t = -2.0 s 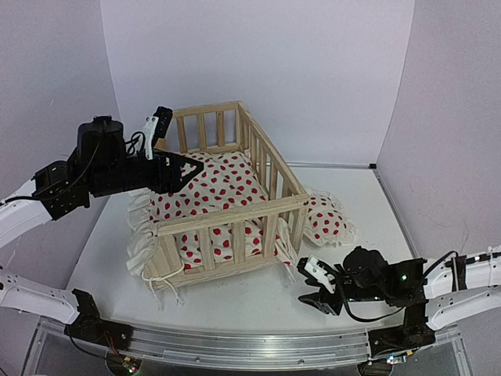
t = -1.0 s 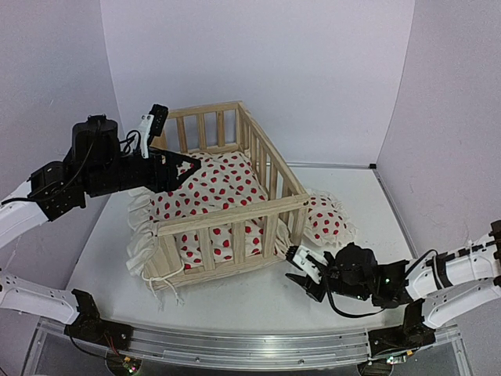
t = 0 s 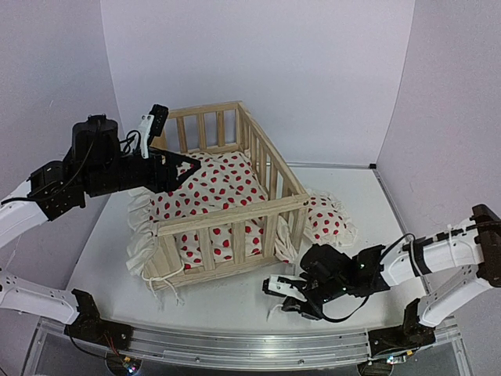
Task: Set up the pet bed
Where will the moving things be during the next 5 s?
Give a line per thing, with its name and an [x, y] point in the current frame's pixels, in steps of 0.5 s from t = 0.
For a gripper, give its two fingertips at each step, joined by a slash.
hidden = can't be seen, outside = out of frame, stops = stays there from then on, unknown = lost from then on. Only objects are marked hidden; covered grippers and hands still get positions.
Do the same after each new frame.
wooden pet bed frame: [226, 196] [226, 196] [226, 196] [224, 196] [213, 194] [199, 190] [190, 186] [190, 185] [190, 185] [220, 186] [226, 181]
large red-dotted cushion with ties: [207, 211] [207, 211] [205, 210] [202, 208] [199, 205] [191, 200] [183, 196] [183, 195] [183, 194] [212, 196] [221, 188]
robot's left gripper: [182, 160]/[199, 165] [184, 153]/[206, 156] [209, 167]/[224, 165] [214, 179]/[226, 179] [209, 161]/[229, 165] [159, 120]/[179, 114] [211, 193]/[224, 195] [246, 260]/[272, 274] [209, 265]/[232, 270] [203, 261]/[224, 265] [181, 240]/[202, 243]
robot's right gripper: [284, 308]/[284, 307] [303, 249]/[325, 222] [284, 154]/[316, 147] [276, 173]/[284, 172] [270, 172]/[277, 171] [251, 170]/[258, 169] [229, 161]/[261, 157] [249, 141]/[275, 141] [240, 155]/[250, 157] [273, 160]/[280, 164] [279, 162]/[287, 169]

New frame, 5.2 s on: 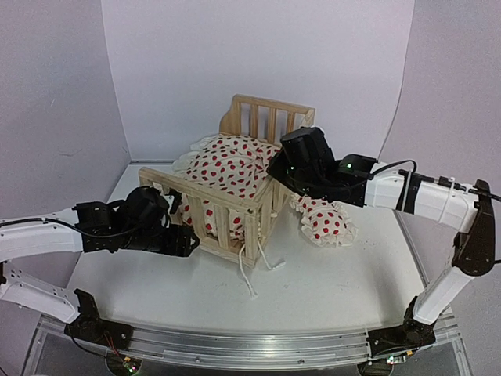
robot's left gripper: [174, 239]/[197, 241] [193, 257]/[206, 263] [205, 289]/[216, 301] [210, 289]/[222, 301] [216, 282]/[230, 298] [224, 282]/[240, 297] [229, 286]/[230, 287] [218, 284]/[218, 284] [217, 286]/[217, 287] [214, 284]/[214, 284] [216, 294]/[217, 294]
robot's right gripper: [269, 162]/[280, 170] [289, 204]/[317, 191] [265, 293]/[275, 273] [245, 279]/[251, 270] [242, 269]/[242, 269] [234, 276]/[235, 276] [246, 285]/[253, 282] [249, 311]/[259, 293] [230, 303]/[242, 283] [232, 294]/[234, 291] [252, 296]/[252, 296]

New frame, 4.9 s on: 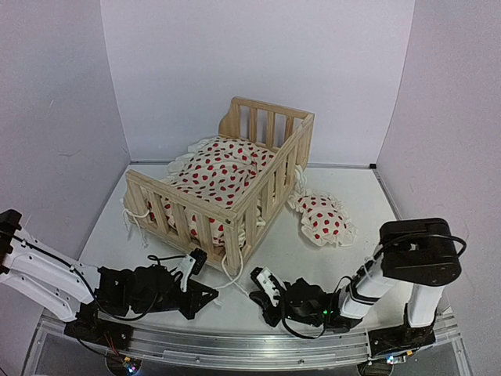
robot's left gripper: [215, 292]/[216, 293] [226, 292]/[228, 293] [217, 281]/[231, 297] [233, 284]/[239, 305] [239, 284]/[240, 287] [239, 281]/[239, 281] [214, 281]/[223, 292] [207, 277]/[217, 288] [206, 276]/[217, 288] [234, 279]/[243, 306] [247, 284]/[251, 302]
robot's right gripper: [251, 295]/[251, 295] [248, 294]/[248, 294] [246, 288]/[246, 288] [245, 290]/[245, 290] [242, 291]/[242, 291] [259, 282]/[263, 278] [245, 300]/[257, 286] [236, 304]/[243, 296] [245, 297]/[245, 297] [251, 295]/[251, 295] [254, 297]/[254, 297]

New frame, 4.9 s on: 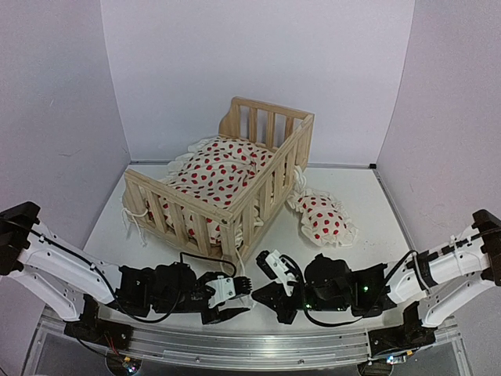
robot's left gripper: [243, 285]/[248, 308] [252, 286]/[254, 303] [254, 285]/[255, 295] [254, 281]/[254, 281] [252, 273]/[252, 273] [251, 272]/[252, 272] [245, 270]/[245, 270] [228, 290]/[228, 291] [231, 302]/[231, 303] [227, 302]/[227, 304] [209, 275]/[216, 295]
robot's right gripper: [253, 296]/[253, 296] [255, 299]/[255, 299] [254, 298]/[254, 298] [266, 304]/[283, 286] [257, 316]/[268, 294] [240, 305]/[249, 285] [245, 295]/[245, 295] [247, 279]/[247, 279] [238, 278]/[238, 278] [237, 274]/[237, 274] [236, 270]/[236, 270]

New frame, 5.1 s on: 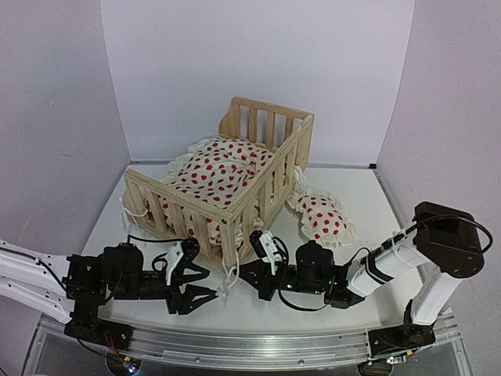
robot's left gripper: [209, 273]/[218, 293] [216, 286]/[223, 316] [210, 294]/[214, 315] [231, 277]/[236, 288] [220, 261]/[227, 275] [225, 266]/[230, 275] [231, 266]/[235, 275] [236, 269]/[237, 269] [233, 264]/[234, 264] [224, 262]/[224, 262] [208, 255]/[208, 255]
robot's right gripper: [235, 270]/[235, 270] [235, 270]/[235, 270] [235, 270]/[235, 270] [233, 274]/[233, 274] [233, 274]/[233, 274] [233, 274]/[233, 274] [232, 275]/[232, 275] [241, 276]/[243, 274] [233, 293]/[241, 278] [228, 284]/[228, 284] [244, 285]/[245, 285]

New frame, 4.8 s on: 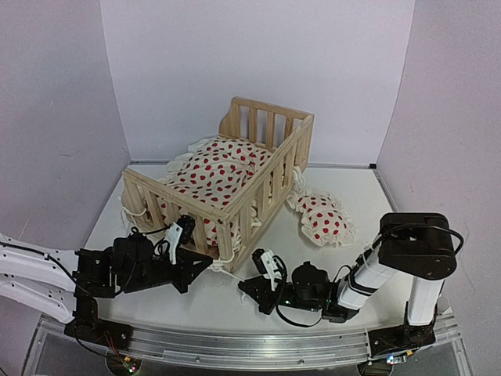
robot's left gripper: [210, 259]/[210, 259] [211, 263]/[211, 263] [201, 274]/[202, 274] [206, 240]/[206, 240] [194, 240]/[194, 240] [178, 258]/[179, 258] [186, 244]/[202, 258] [207, 131]/[234, 142] [164, 125]/[194, 129] [155, 119]/[185, 122] [153, 126]/[183, 128]
robot's right gripper: [240, 285]/[240, 285] [245, 284]/[245, 284] [245, 283]/[245, 283] [246, 294]/[246, 293] [276, 292]/[277, 292] [283, 267]/[283, 267] [305, 235]/[336, 223] [257, 158]/[291, 158] [263, 162]/[281, 164] [251, 169]/[277, 172] [261, 173]/[285, 175]

